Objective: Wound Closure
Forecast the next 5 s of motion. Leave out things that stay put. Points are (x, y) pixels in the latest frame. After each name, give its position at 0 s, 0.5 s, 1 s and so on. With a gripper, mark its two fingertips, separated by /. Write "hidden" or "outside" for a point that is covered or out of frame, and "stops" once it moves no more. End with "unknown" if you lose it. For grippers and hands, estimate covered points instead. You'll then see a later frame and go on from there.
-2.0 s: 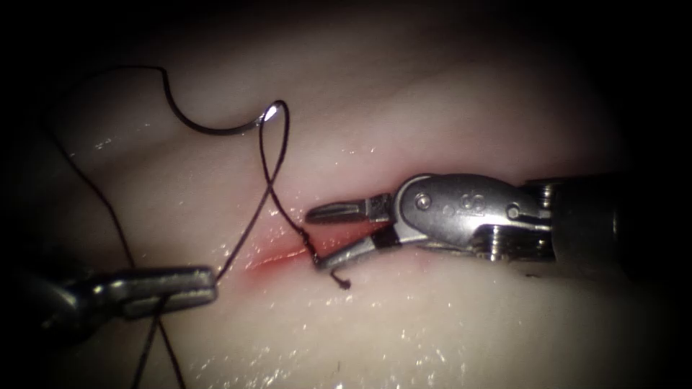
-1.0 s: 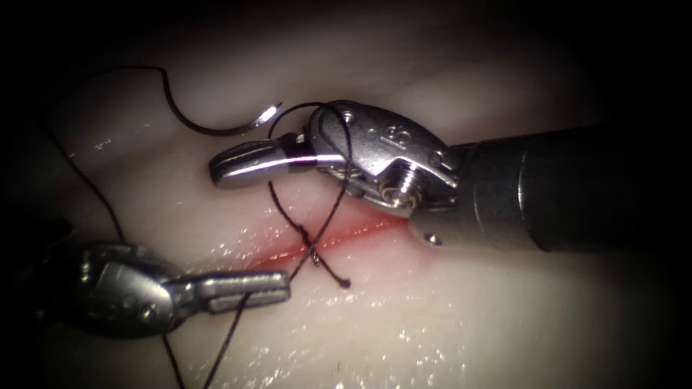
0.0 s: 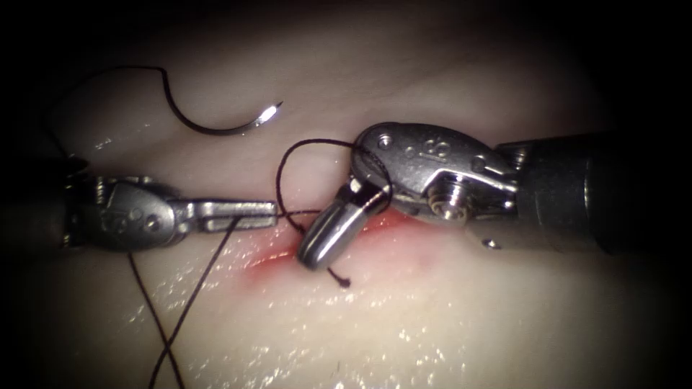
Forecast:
black suture thread: (208, 226) (205, 230) (195, 233) (195, 237) (192, 237) (191, 238) (193, 240) (193, 243) (184, 243) stops
short black thread snippet: (339, 280) hidden hidden hidden hidden hidden hidden hidden hidden hidden (303, 220)
left gripper: (277, 207)/(277, 221) (280, 206)/(280, 220) (270, 213)/(270, 226) (258, 215)/(258, 229) (257, 215)/(257, 229) (257, 226)/(257, 240) (277, 278)/(277, 291) (302, 327)/(302, 341) outside outside outside
right gripper: (301, 257)/(313, 267) (323, 277)/(333, 291) (307, 236)/(332, 289) (330, 255)/(342, 312) (331, 281)/(339, 305) (327, 276)/(333, 284) (317, 238)/(324, 245) (309, 224)/(316, 231) (303, 221)/(310, 228) (290, 214)/(296, 220) (298, 215)/(306, 220)

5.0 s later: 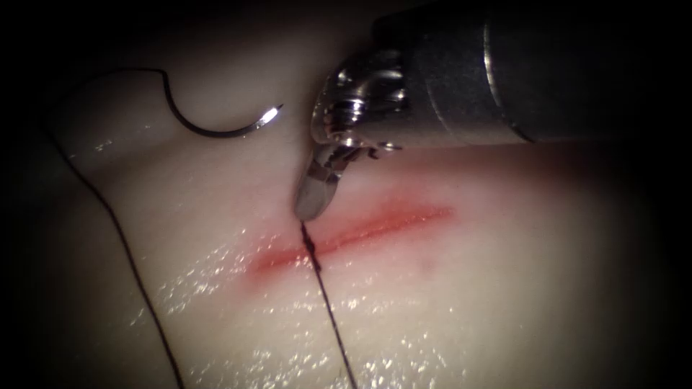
short black thread snippet: (303, 220) (295, 210) (296, 205) (299, 204) (299, 203) (300, 202) (300, 201) (301, 201) (301, 201) hidden hidden
left gripper: outside outside outside outside (218, 221)/(220, 247) (227, 209)/(228, 233) (242, 189)/(242, 209) (257, 168)/(257, 185) (283, 236)/(283, 252) (305, 276)/(305, 291) (322, 281)/(322, 296)
right gripper: (298, 215)/(306, 220) (285, 204)/(293, 210) (296, 151)/(296, 193) (299, 146)/(302, 197) (280, 206)/(286, 232) (256, 241)/(259, 256) (231, 251)/(234, 267) (206, 262)/(208, 278) (242, 228)/(242, 242) (266, 204)/(264, 217) (271, 193)/(268, 205)

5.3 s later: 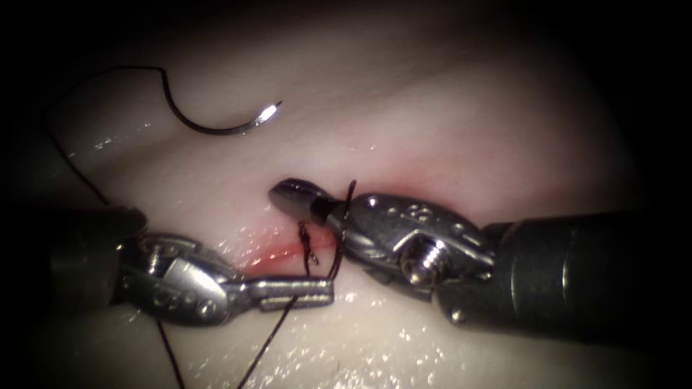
black suture thread: (195, 238) (179, 227) (171, 215) (177, 206) (182, 201) (189, 199) (190, 199) (191, 200) (203, 199) (201, 207) (198, 212)
left gripper: (333, 284)/(333, 299) (261, 184)/(262, 199) (222, 80)/(224, 94) (226, 38)/(227, 50) outside outside outside outside outside outside outside
right gripper: (274, 187)/(270, 198) (284, 197)/(280, 206) (288, 204)/(284, 214) (288, 224)/(283, 236) (296, 242)/(291, 255) (313, 250)/(307, 262) (310, 255)/(304, 268) (308, 264)/(301, 277) (335, 248)/(307, 306) (328, 199)/(289, 267) (290, 172)/(252, 239)

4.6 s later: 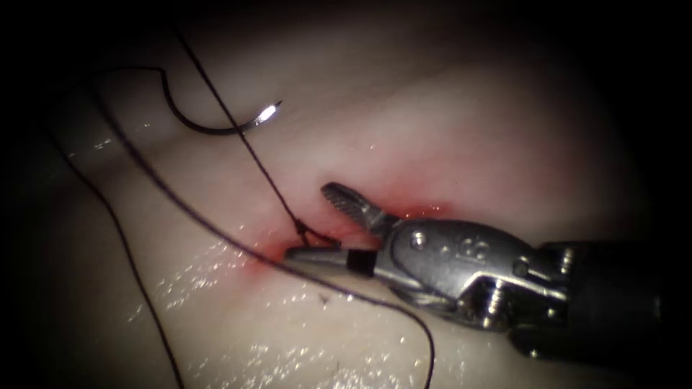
black suture thread: (200, 209) (198, 213) (198, 214) (200, 218) (271, 207) (327, 209) (355, 226) (368, 233) (364, 230) (356, 224) (348, 217)
left gripper: outside outside outside outside outside outside (556, 83)/(557, 96) (505, 68)/(511, 128) (447, 44)/(462, 166) (397, 136)/(412, 226) (347, 227)/(361, 286)
right gripper: (324, 188)/(284, 256) (281, 169)/(244, 234) (254, 159)/(218, 223) (231, 178)/(224, 191) (440, 200)/(435, 209) (564, 213)/(562, 219) outside outside outside outside (446, 176)/(414, 261)

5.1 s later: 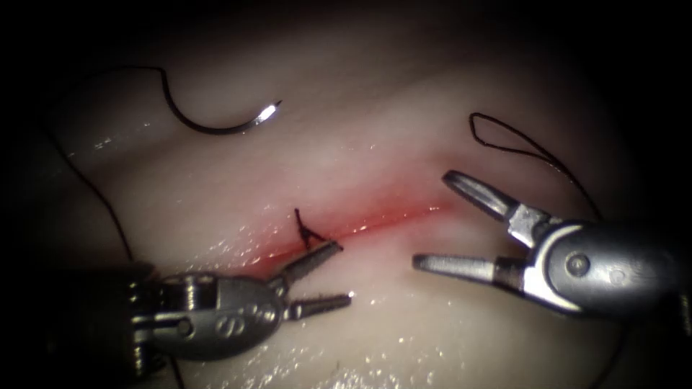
short black thread snippet: (335, 246) (335, 246) hidden hidden hidden (300, 234) (301, 234) hidden hidden hidden (90, 301)
left gripper: (337, 245)/(351, 298) (343, 231)/(354, 280) (345, 234)/(351, 260) (332, 240)/(335, 252) (310, 240)/(313, 253) (296, 238)/(299, 251) (297, 238)/(300, 252) (291, 247)/(294, 260) (275, 253)/(277, 266) (258, 259)/(261, 272) (139, 286)/(141, 299)
right gripper: (446, 176)/(414, 261) (441, 180)/(409, 263) (436, 187)/(408, 260) (395, 194)/(378, 263) (329, 200)/(326, 273) (276, 206)/(283, 281) (244, 211)/(253, 284) (237, 207)/(248, 280) (274, 194)/(281, 270) (310, 180)/(314, 261) (385, 187)/(384, 267)

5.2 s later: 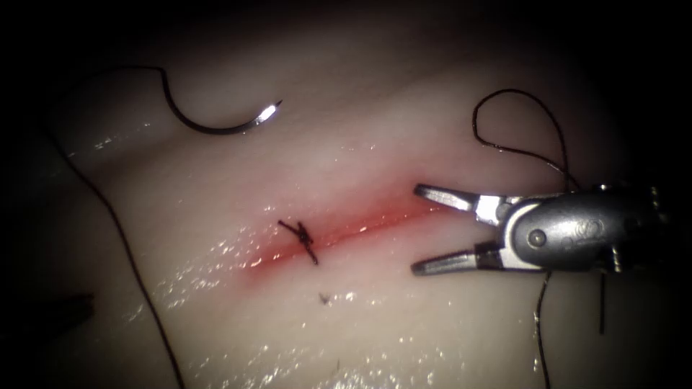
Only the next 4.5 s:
curved suture needle: (211, 121) (211, 125) (210, 125) (210, 122) (211, 121) (212, 122) (214, 123) (215, 125) (220, 112) (223, 98)
short black thread snippet: (90, 301) (89, 299) (76, 295) (74, 288) stops
left gripper: (92, 297)/(93, 310) (97, 293)/(111, 331) outside outside (147, 104)/(178, 180) (213, 103)/(235, 157) (238, 112)/(252, 149) (263, 121)/(270, 141) (277, 120)/(279, 138) (281, 116)/(282, 137)
right gripper: (415, 189)/(412, 269) (426, 190)/(422, 274) (424, 198)/(421, 283) (448, 201)/(445, 289) (520, 199)/(516, 295) (559, 210)/(552, 314) (530, 233)/(524, 341) (502, 257)/(496, 368) (464, 236)/(451, 344) (437, 205)/(417, 310)

